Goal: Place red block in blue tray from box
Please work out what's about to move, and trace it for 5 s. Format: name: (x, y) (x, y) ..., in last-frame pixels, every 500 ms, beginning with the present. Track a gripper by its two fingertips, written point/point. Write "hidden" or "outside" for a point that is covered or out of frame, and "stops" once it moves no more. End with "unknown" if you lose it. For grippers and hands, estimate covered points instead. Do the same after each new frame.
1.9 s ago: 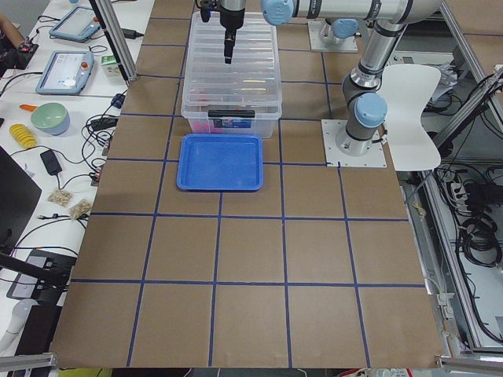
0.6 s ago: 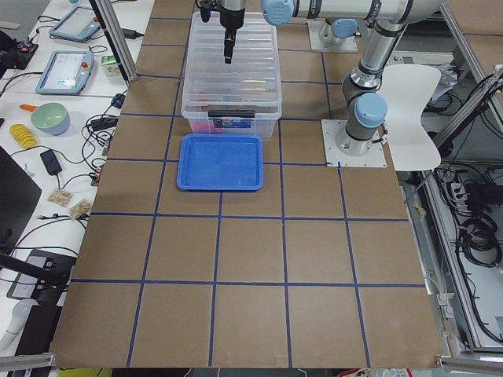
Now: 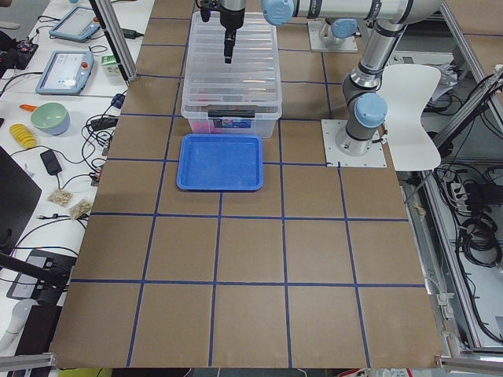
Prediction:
clear plastic box lid: (233, 59) (233, 59) (233, 57) (233, 53) (233, 49) (233, 43) (233, 39) (233, 36) (233, 33) stops
robot's left gripper: (228, 63)/(231, 47) (228, 63)/(231, 47) (228, 63)/(231, 47) (228, 63)/(231, 47) (228, 63)/(231, 47) (229, 64)/(232, 48) (230, 64)/(233, 48) (230, 64)/(233, 48) (230, 64)/(233, 48) (230, 65)/(234, 50) (235, 78)/(244, 63)
robot's right gripper: (234, 12)/(236, 2) (233, 17)/(236, 6) (232, 19)/(235, 9) (232, 16)/(234, 5) (231, 12)/(234, 2) (231, 6)/outside (231, 3)/outside (232, 0)/outside stops

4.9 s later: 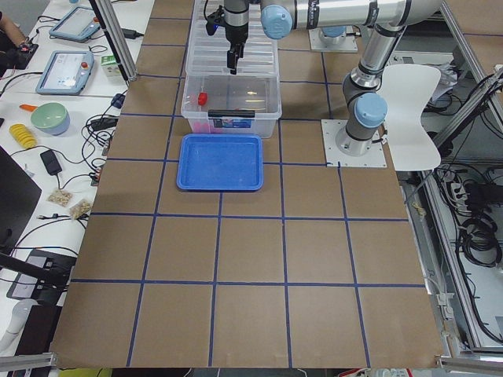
robot's left gripper: (234, 74)/(241, 59) (238, 90)/(249, 76) (238, 103)/(250, 89) (240, 107)/(252, 93) (242, 111)/(254, 97) (242, 115)/(254, 102) (242, 116)/(253, 101) (240, 118)/(251, 103) (234, 120)/(245, 106) (235, 121)/(245, 108) (238, 121)/(245, 112)

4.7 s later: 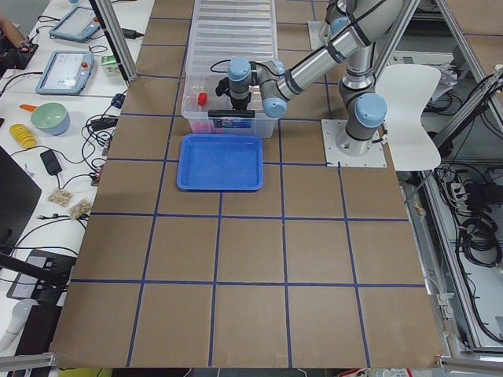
red block: hidden hidden hidden hidden hidden hidden (224, 122) (219, 146) (219, 154) (219, 161) (219, 165)
robot's left gripper: (236, 121)/(246, 109) (238, 120)/(244, 112) (238, 118)/(242, 113) (235, 115)/(239, 110) (234, 104)/(237, 99) (235, 96)/(238, 90) (233, 127)/(234, 119) (223, 156)/(223, 149) (222, 167)/(223, 160) (220, 163)/(221, 143) (220, 113)/(221, 93)

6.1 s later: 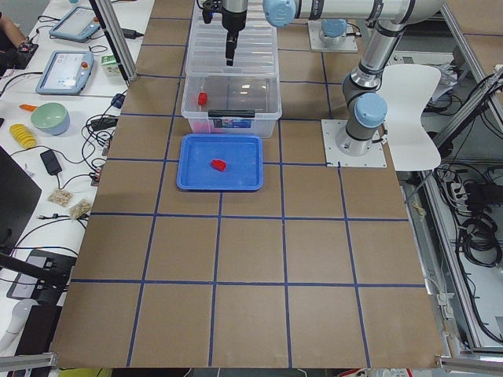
clear plastic box lid: (233, 31) (233, 31) (233, 31) (233, 33) (233, 35) (233, 37) (233, 43) (233, 49) (233, 54) stops
robot's right gripper: outside outside outside outside outside outside (238, 5)/outside (237, 12)/(238, 2) (237, 16)/(239, 6) (236, 16)/(239, 7) (234, 11)/(237, 1)

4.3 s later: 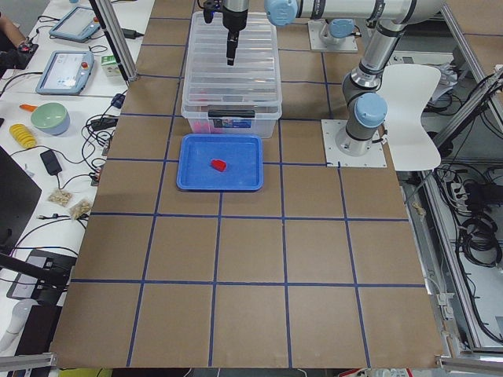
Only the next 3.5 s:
robot's right gripper: (236, 16)/(239, 6) (235, 15)/(237, 5) outside outside outside stops

